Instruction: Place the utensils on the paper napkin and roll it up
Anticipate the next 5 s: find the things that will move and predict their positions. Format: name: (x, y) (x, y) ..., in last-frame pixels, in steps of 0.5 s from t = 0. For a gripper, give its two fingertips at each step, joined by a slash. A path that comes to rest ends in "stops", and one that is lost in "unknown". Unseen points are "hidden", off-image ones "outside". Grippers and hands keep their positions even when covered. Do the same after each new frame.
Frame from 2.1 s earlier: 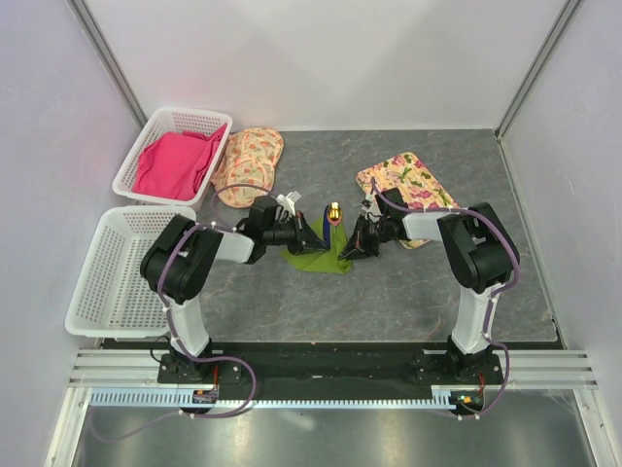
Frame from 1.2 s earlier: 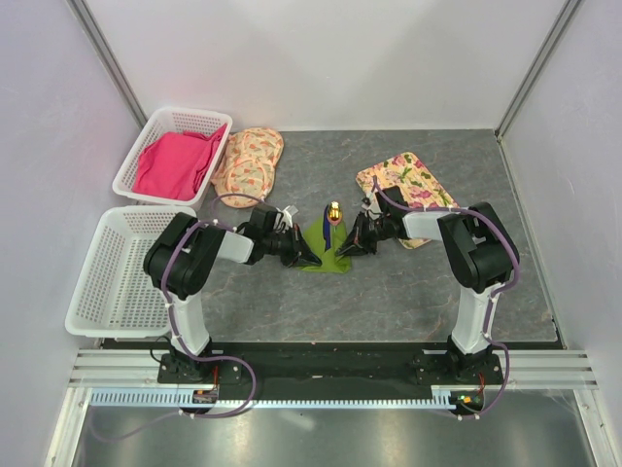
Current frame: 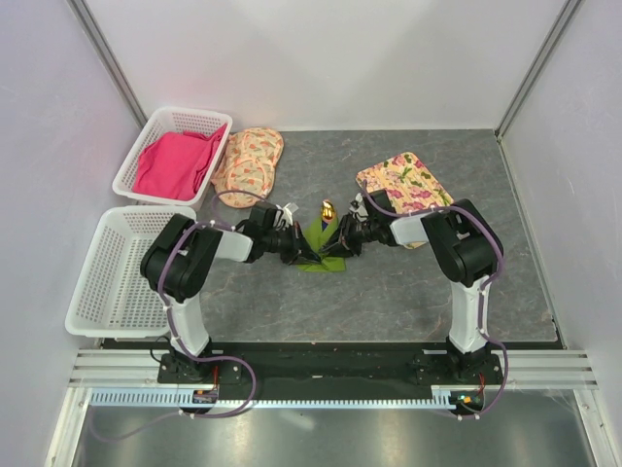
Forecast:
robot's left gripper: (321, 260)/(321, 260) (308, 247)/(311, 245) (318, 252)/(319, 252) (317, 255)/(317, 255) (317, 254)/(317, 254) (320, 248)/(320, 248) (324, 252)/(324, 252) (323, 255)/(323, 255) (322, 254)/(322, 254) (322, 249)/(324, 249) (330, 256)/(331, 256)
robot's right gripper: (321, 251)/(323, 254) (316, 242)/(326, 254) (321, 248)/(325, 254) (322, 241)/(325, 245) (330, 258)/(330, 258) (327, 261)/(327, 261) (327, 261)/(327, 261) (324, 236)/(324, 236) (326, 240)/(326, 240) stops

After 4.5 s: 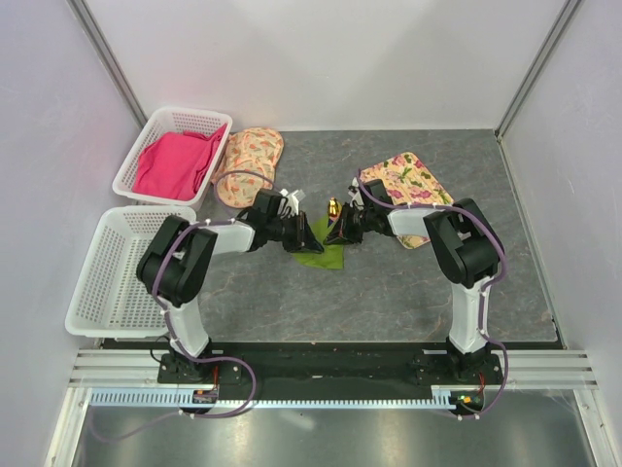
robot's left gripper: (322, 251)/(323, 250) (331, 255)/(332, 254) (328, 261)/(328, 261) (327, 260)/(327, 260) (317, 256)/(322, 254) (282, 244)/(299, 237) (295, 244)/(306, 239) (308, 248)/(319, 242) (313, 244)/(322, 238) (304, 257)/(311, 253) (307, 250)/(315, 243)

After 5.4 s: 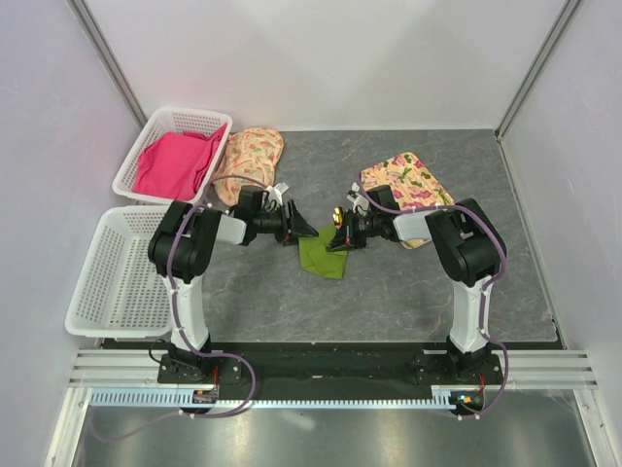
robot's left gripper: (311, 241)/(318, 235) (313, 237)/(322, 234) (308, 250)/(314, 248) (297, 254)/(302, 251) (308, 250)/(308, 250) (332, 260)/(332, 260) (327, 261)/(327, 261) (325, 259)/(325, 259) (325, 259)/(325, 259) (325, 256)/(325, 256) (335, 250)/(335, 250)
robot's right gripper: (328, 250)/(328, 250) (328, 250)/(328, 250) (328, 252)/(328, 252) (328, 252)/(328, 252) (328, 252)/(328, 252) (328, 252)/(328, 252) (331, 251)/(331, 251) (342, 238)/(342, 238) (340, 242)/(340, 242) stops

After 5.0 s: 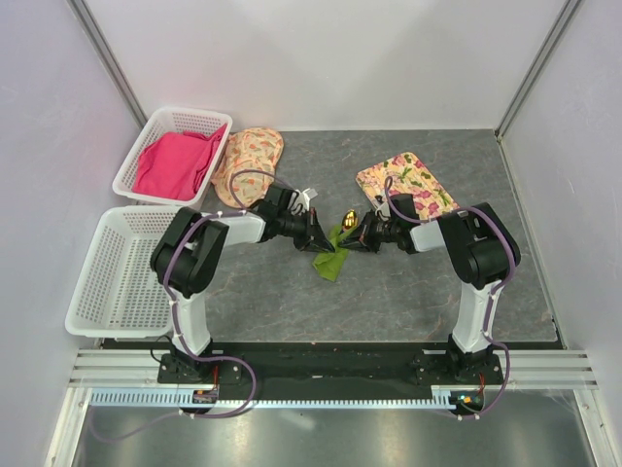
robot's left gripper: (334, 251)/(334, 251) (350, 252)/(350, 252) (352, 263)/(352, 263) (351, 265)/(351, 265) (350, 265)/(350, 265) (350, 265)/(350, 265) (350, 266)/(350, 266) (344, 257)/(350, 253) (336, 267)/(338, 265) (334, 276)/(334, 276) (334, 276)/(334, 276)
robot's right gripper: (341, 246)/(341, 246) (340, 246)/(340, 246) (340, 246)/(340, 246) (341, 245)/(341, 245) (348, 238)/(348, 238) (345, 233)/(354, 237) (348, 247)/(348, 247) (348, 248)/(348, 248) (348, 247)/(348, 247) (347, 245)/(348, 245) (341, 224)/(344, 226)

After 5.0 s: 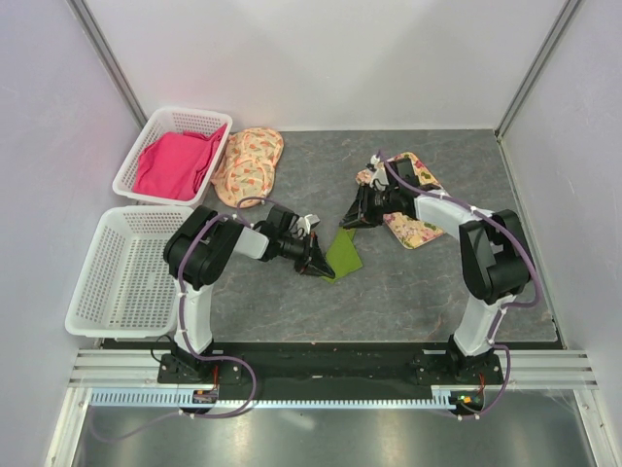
robot's right gripper: (341, 224)/(344, 226) (336, 255)/(336, 255) (334, 254)/(334, 254) (332, 253)/(332, 253) (327, 243)/(329, 244) (332, 244)/(332, 244) (337, 233)/(343, 236) (334, 234)/(346, 239) (334, 235)/(340, 237) (334, 238)/(335, 238) (334, 236)/(334, 236)

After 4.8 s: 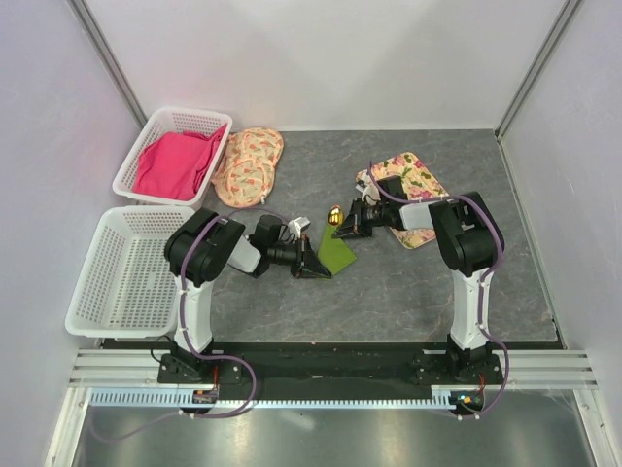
green paper napkin: (335, 252) (333, 250) (332, 244) (332, 236) (325, 232) (310, 228) (304, 242) (303, 245) (303, 241) (301, 222) (297, 201)
gold spoon: (331, 234) (329, 232) (328, 224) (327, 215) (320, 210) (301, 203) (291, 217) (290, 222) (289, 219) (286, 199) (282, 178)
dark blue knife: hidden (330, 235) (330, 229) (329, 220) (322, 214) (303, 207) (293, 219) (292, 224) (290, 221) (286, 201) (282, 182)
robot's left gripper: (331, 275)/(331, 275) (316, 248)/(324, 242) (276, 219)/(288, 219) (271, 210)/(284, 217) (266, 199)/(277, 213) (269, 196)/(273, 216) (295, 216)/(292, 237) (301, 225)/(298, 238) (299, 230)/(299, 230) (294, 198)/(294, 198) (293, 184)/(293, 184)
robot's right gripper: (334, 238)/(334, 238) (335, 235)/(335, 235) (334, 225)/(334, 225) (332, 218)/(332, 218) (325, 211)/(325, 211) (306, 205)/(306, 205) (297, 219)/(297, 219) (294, 226)/(294, 226) (294, 224)/(294, 222) (302, 206)/(312, 191) (295, 216)/(310, 200)

